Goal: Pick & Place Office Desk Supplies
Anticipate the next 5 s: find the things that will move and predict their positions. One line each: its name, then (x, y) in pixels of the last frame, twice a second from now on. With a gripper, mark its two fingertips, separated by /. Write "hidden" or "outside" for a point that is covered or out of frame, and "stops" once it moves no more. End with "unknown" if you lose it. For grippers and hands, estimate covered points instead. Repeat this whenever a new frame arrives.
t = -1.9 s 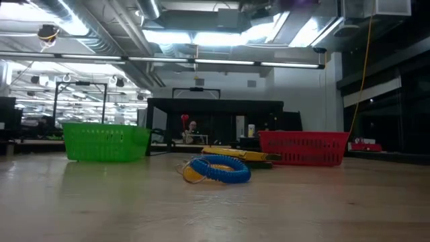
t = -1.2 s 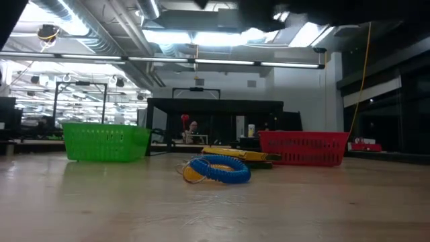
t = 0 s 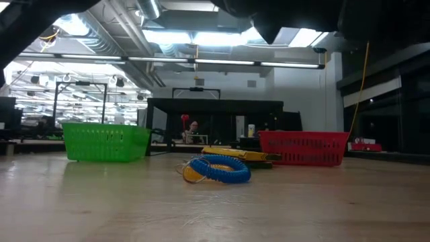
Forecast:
blue coil keychain: (219, 169) (219, 169) (219, 169) (219, 169) (222, 169) (225, 167) (233, 151) (255, 119) (250, 146) (246, 168) (243, 169)
yellow coil keychain: (208, 172) (208, 172) (208, 172) (208, 172) (211, 172) (217, 173) (228, 163) (251, 134) (258, 161) (264, 184) (267, 187)
robot's left gripper: outside outside (429, 33)/(416, 26) (296, 119)/(283, 121) (237, 157)/(225, 166) (241, 165)/(233, 171) (245, 161)/(244, 162) (269, 129)/(267, 129) (276, 140)/(260, 146) (263, 163)/(248, 170) (252, 166)/(251, 166)
robot's right gripper: outside outside outside (335, 52)/(330, 59) (332, 50)/(329, 56) stops

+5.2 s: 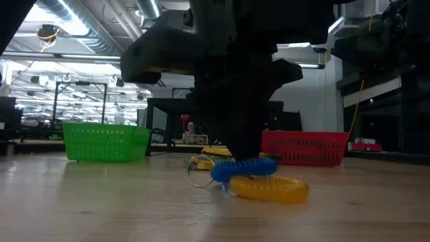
blue coil keychain: (241, 169) (239, 170) (241, 166) (260, 145) (279, 124) hidden hidden hidden hidden hidden hidden
yellow coil keychain: (268, 188) (268, 188) (268, 188) (264, 187) (259, 187) stops
robot's left gripper: (253, 164)/(250, 165) (243, 166)/(230, 170) (243, 185)/(232, 189) (242, 188)/(241, 189) (279, 119)/(279, 119) (386, 37)/(386, 38) outside outside outside outside outside

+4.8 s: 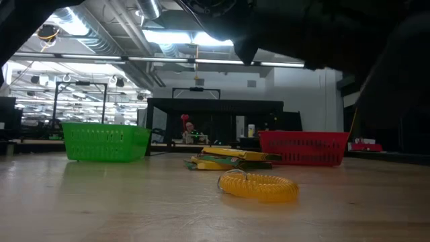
robot's left gripper: outside outside outside (292, 91)/(277, 94) (217, 172)/(192, 177) (241, 169)/(219, 174) (248, 195)/(231, 202) (246, 202)/(245, 203) outside outside outside

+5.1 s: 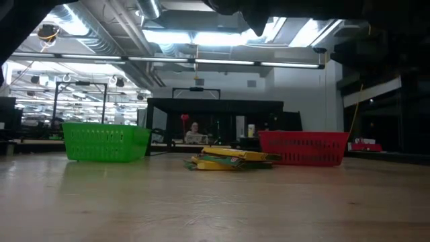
robot's left gripper: outside outside outside outside (162, 35)/(148, 28) (168, 94)/(160, 94) (181, 109)/(175, 111) (207, 134)/(203, 139) (212, 151)/(210, 156) (217, 149)/(213, 153) (225, 139)/(221, 142)
robot's right gripper: (332, 52)/(329, 59) (332, 52)/(329, 59) (344, 17)/(336, 29) outside (322, 20)/(315, 32) (251, 49)/(255, 53) (229, 63)/(234, 62) (248, 78)/(252, 78) (255, 101)/(258, 101) (257, 138)/(260, 134) (249, 144)/(252, 139)

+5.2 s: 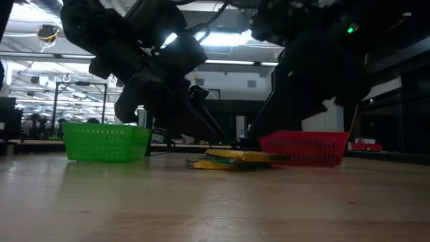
yellow and green crayon box: (245, 156) (245, 156) (245, 156) (245, 156) (243, 155) (239, 150) (228, 110) (202, 94) (176, 79) (126, 67) (108, 72)
robot's left gripper: (225, 139)/(221, 142) (223, 142)/(219, 145) (221, 145)/(217, 148) (222, 143)/(217, 145) (221, 143)/(217, 145) (234, 97)/(230, 97) (203, 45)/(200, 45) (174, 39)/(172, 40) (150, 37)/(149, 38) (128, 40)/(127, 40) (114, 44)/(113, 44)
robot's right gripper: (247, 135)/(250, 130) (250, 173)/(245, 149) (245, 175)/(243, 150) (241, 172)/(243, 151) (239, 168)/(240, 160) (234, 151)/(234, 148) (218, 99)/(219, 96) (208, 75)/(209, 72) (174, 65)/(176, 64) (117, 47)/(120, 47) (111, 54)/(114, 56)

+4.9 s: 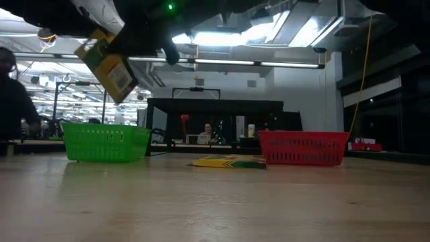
yellow and green crayon box: (107, 67) (110, 91) (108, 100) (107, 109) (105, 118) (104, 141) (104, 146) stops
robot's left gripper: (116, 41)/(115, 41) (113, 42)/(113, 42) (113, 42)/(113, 42) (113, 42)/(112, 42) (112, 45)/(112, 45) (113, 45)/(112, 45) (109, 32)/(106, 32) (119, 40)/(116, 40) (128, 41)/(125, 41) stops
robot's right gripper: (109, 48)/(112, 50) (114, 73)/(117, 76) (115, 74)/(117, 76) (105, 87)/(107, 90) (101, 83)/(109, 99) (112, 63)/(123, 85) (102, 5)/(99, 39) (76, 18)/(82, 87) (141, 178)/(144, 179) (203, 161)/(203, 161) (206, 141)/(206, 141)

